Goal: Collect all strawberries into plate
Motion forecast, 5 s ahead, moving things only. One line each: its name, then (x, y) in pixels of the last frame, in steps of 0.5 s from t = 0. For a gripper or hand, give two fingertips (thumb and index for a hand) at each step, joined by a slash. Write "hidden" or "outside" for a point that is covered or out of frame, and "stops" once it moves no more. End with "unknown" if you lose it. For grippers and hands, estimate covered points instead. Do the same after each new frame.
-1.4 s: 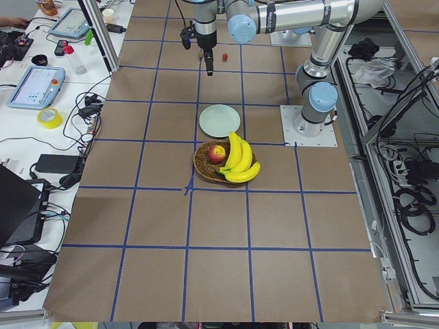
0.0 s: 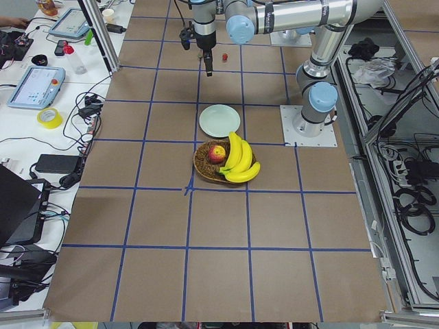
red strawberry: (225, 58) (225, 58) (225, 58) hidden hidden hidden hidden hidden (222, 79) stops
robot's left gripper: (210, 76)/(208, 63) (209, 76)/(207, 62) (210, 75)/(208, 61) (210, 74)/(209, 61) (214, 68)/(214, 56) (215, 65)/(215, 53) stops
robot's right gripper: (204, 37)/(203, 28) (211, 56)/(210, 47) (221, 62)/(220, 52) (224, 62)/(223, 52) (225, 62)/(224, 56) (222, 63)/(222, 59) (226, 73)/(226, 69) (226, 79)/(227, 76) (224, 79)/(225, 69) (210, 62)/(212, 52) (202, 54)/(205, 45)

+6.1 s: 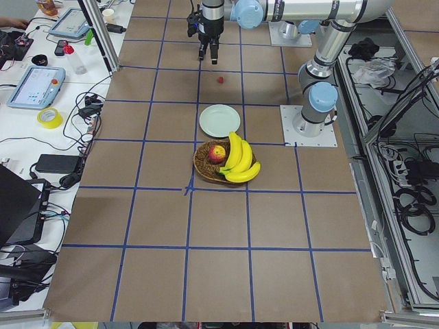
robot's right gripper: (201, 61)/(204, 55) (201, 60)/(203, 56) (205, 61)/(206, 56) (217, 72)/(219, 69) (222, 76)/(225, 72) (212, 68)/(216, 59) (200, 43)/(202, 33) (201, 29)/(203, 20) (203, 26)/(206, 17) (209, 29)/(212, 21) (211, 29)/(213, 25)

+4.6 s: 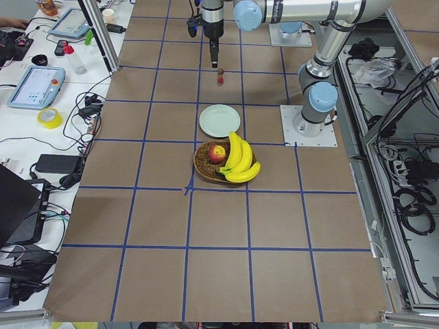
robot's left gripper: (215, 68)/(215, 55) (215, 68)/(215, 56) (215, 69)/(215, 56) (216, 70)/(216, 57) (216, 70)/(216, 57) (217, 71)/(217, 59) (216, 75)/(215, 62) (216, 75)/(215, 62) (215, 76)/(214, 63) (212, 78)/(212, 65) (213, 79)/(215, 66)
robot's right gripper: (210, 29)/(212, 22) (211, 28)/(212, 25) (209, 29)/(209, 26) (202, 41)/(201, 37) (208, 62)/(208, 58) (215, 80)/(215, 77) (219, 86)/(219, 81) (215, 76)/(214, 66) (208, 34)/(208, 24) outside outside

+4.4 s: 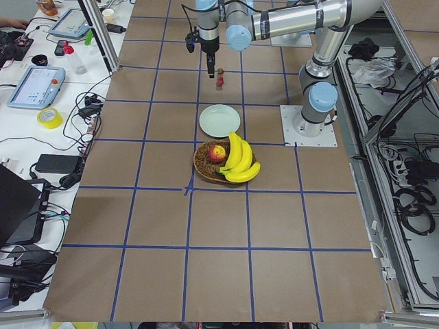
red strawberry: (219, 84) (219, 84) (219, 84) (219, 84) (219, 84) (219, 84) (218, 82) (213, 84) (208, 94) (213, 113) (214, 123)
robot's left gripper: (212, 78)/(212, 65) (213, 79)/(215, 66) (215, 84)/(218, 71) (220, 87)/(222, 75) (221, 88)/(224, 77) (222, 89)/(224, 80) (222, 87)/(223, 84) (216, 84)/(217, 81) (208, 98)/(208, 96) (216, 119)/(216, 116) (221, 124)/(220, 120)
robot's right gripper: (211, 0)/outside outside outside outside stops

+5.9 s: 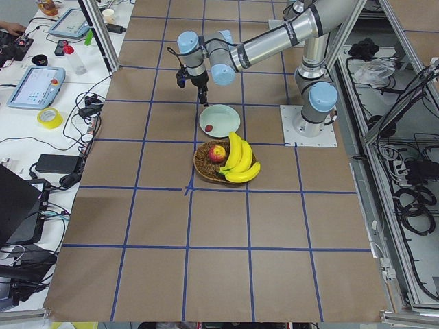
red strawberry: hidden (220, 80) (220, 80) (220, 80) (219, 79) (219, 78) (219, 89) (218, 103) (218, 116) (220, 120) (222, 124)
human hand: (18, 35)/(25, 33) (17, 36)/(23, 34) (13, 35)/(20, 35) (9, 34)/(18, 36) (12, 35)/(20, 35) (15, 36)/(22, 34) (15, 36)/(21, 35) (13, 36)/(20, 36) (12, 36)/(19, 36) (11, 39)/(17, 39) (10, 43)/(16, 42)
robot's left gripper: (206, 104)/(206, 91) (211, 86)/(208, 73) (219, 81)/(212, 70) (225, 86)/(217, 76) (225, 83)/(219, 76) (222, 81)/(219, 77) (211, 84)/(208, 80) (212, 106)/(210, 102) (221, 118)/(219, 114) (222, 120)/(219, 111) (212, 105)/(208, 92)

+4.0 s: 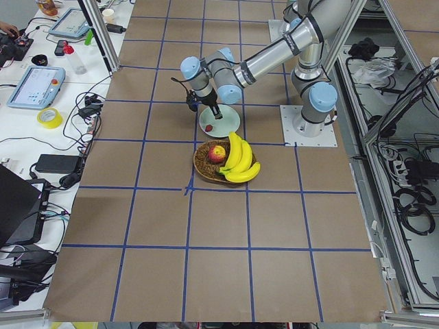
red strawberry: (218, 116) (220, 120) (222, 124) stops
red strawberry: hidden hidden hidden (220, 71) (220, 71) (220, 71) (220, 71) (218, 72) (215, 74) (213, 81) (214, 96)
human hand: (12, 36)/(19, 36) (11, 39)/(17, 39) (10, 43)/(16, 42) (6, 43)/(12, 43) outside outside outside outside outside outside outside
robot's left gripper: (221, 118)/(219, 114) (222, 120)/(219, 111) (212, 105)/(208, 92) (214, 81)/(210, 68) (221, 73)/(215, 61) (225, 74)/(219, 63) (224, 74)/(221, 66) (224, 74)/(221, 68) (221, 73)/(219, 70) (210, 85)/(208, 82) (211, 107)/(209, 104)

